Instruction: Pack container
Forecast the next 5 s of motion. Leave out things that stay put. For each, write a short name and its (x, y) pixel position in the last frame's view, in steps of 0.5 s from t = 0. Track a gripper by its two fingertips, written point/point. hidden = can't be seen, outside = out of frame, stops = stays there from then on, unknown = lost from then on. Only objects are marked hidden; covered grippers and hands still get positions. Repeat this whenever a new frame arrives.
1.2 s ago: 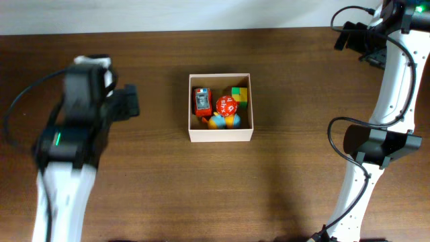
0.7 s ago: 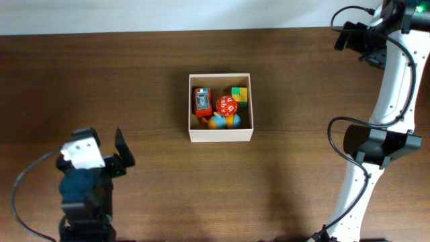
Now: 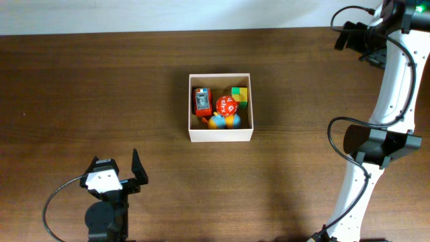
robot's right gripper: (336, 47)/(367, 61) (336, 47)/(367, 61) (336, 47)/(367, 61) (336, 47)/(367, 61) (336, 47)/(367, 61) (313, 45)/(345, 56) (261, 29)/(303, 25) (273, 43)/(317, 40) (296, 105)/(334, 103) (294, 143)/(328, 139) (290, 151)/(322, 147)

